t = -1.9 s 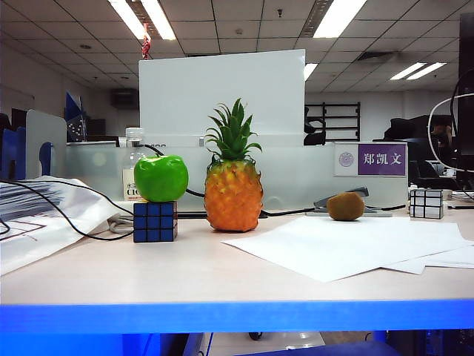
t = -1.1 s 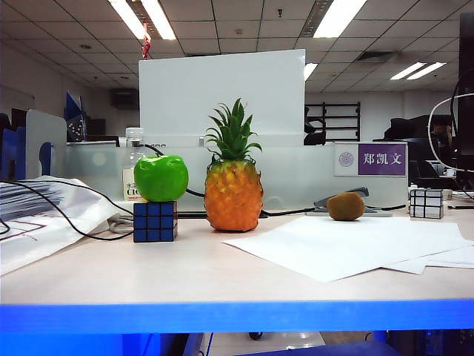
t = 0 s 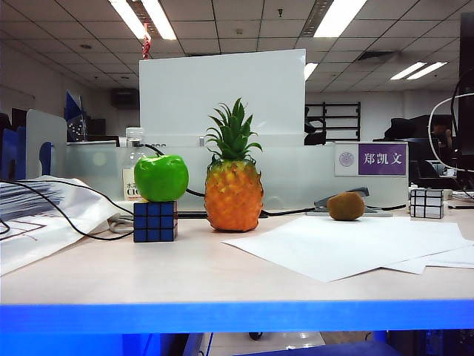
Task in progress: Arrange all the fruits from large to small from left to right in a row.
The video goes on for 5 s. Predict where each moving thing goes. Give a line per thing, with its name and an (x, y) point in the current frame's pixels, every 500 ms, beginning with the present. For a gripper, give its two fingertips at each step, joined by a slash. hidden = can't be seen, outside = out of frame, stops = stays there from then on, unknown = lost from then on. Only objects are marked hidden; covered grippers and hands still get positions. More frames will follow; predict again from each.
pineapple: (234, 172) (234, 172) (234, 172) (234, 172) (232, 173) (229, 148) (229, 100) (222, 13) (147, 59) (103, 126) (100, 180)
robot's right gripper: outside (265, 27)/(292, 58) (214, 88)/(250, 93) (220, 104)/(258, 104) (213, 124)/(250, 127) (220, 119)/(223, 120) (225, 48)/(228, 49) outside outside (63, 14)/(70, 17) (72, 73)/(80, 75)

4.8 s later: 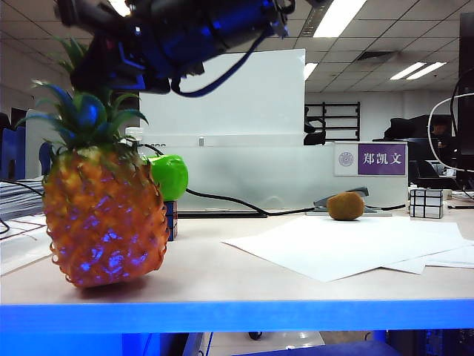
pineapple: (101, 180) (99, 180) (99, 180) (99, 180) (102, 180) (108, 180) (115, 180) (127, 180) stops
robot's right gripper: (65, 66)/(72, 68) (72, 74)/(79, 76) (77, 81)/(84, 83) (81, 82)/(88, 84) (67, 82)/(102, 92) (60, 84)/(108, 97) (61, 67)/(109, 82) (76, 37)/(122, 55) outside/(159, 23) (181, 6)/(227, 22) (196, 92)/(227, 105)

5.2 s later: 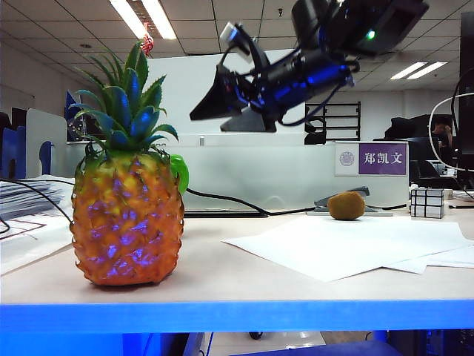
green apple: (161, 178) (161, 178) (161, 178) (161, 178) (161, 178) (158, 178) (156, 178) (156, 178) (157, 177) (166, 157) (218, 56)
robot's right gripper: (190, 115)/(220, 127) (179, 116)/(208, 129) (166, 128)/(194, 136) (148, 135)/(178, 138) (147, 151)/(178, 152) (139, 156)/(171, 157) (137, 169)/(171, 168) (136, 173)/(171, 171) (142, 171)/(170, 168) (152, 151)/(181, 148) (205, 62)/(233, 64)

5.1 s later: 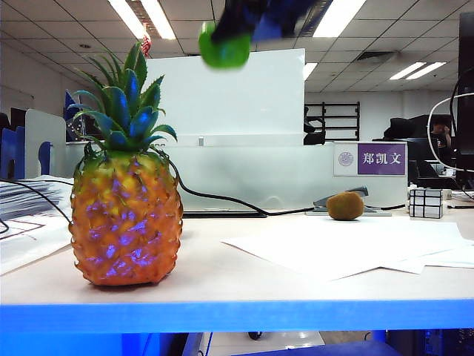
green apple: (224, 44) hidden (373, 0) (331, 99) (306, 194) (320, 239) (321, 243) (323, 247) stops
robot's right gripper: (209, 40)/(238, 44) outside outside (321, 74)/(355, 94) (272, 175)/(310, 178) (303, 228)/(344, 225) (300, 222)/(341, 220) (286, 199)/(337, 200) (284, 195)/(336, 197) (287, 115)/(342, 119) (332, 114)/(381, 111)

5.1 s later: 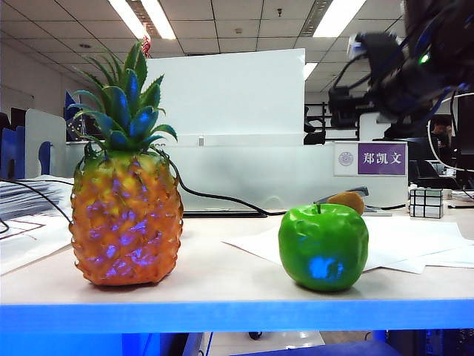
robot's right gripper: (331, 121)/(378, 117) (322, 164)/(363, 159) (327, 183)/(367, 178) (335, 187)/(375, 182) (332, 198)/(372, 194) (332, 198)/(371, 194) (332, 200)/(371, 196) (342, 195)/(358, 193) (349, 197)/(351, 197) (316, 194)/(358, 196) (318, 186)/(357, 186)

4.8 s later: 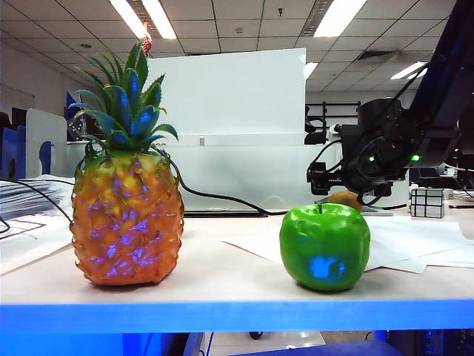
robot's right gripper: (316, 188)/(355, 189) (317, 188)/(356, 188) (321, 197)/(360, 195) (322, 194)/(362, 193) (336, 192)/(357, 191) (339, 191)/(353, 190) (341, 189)/(344, 189) (341, 133)/(343, 133) (344, 85)/(346, 85) (358, 10)/(379, 13) (358, 31)/(405, 42)

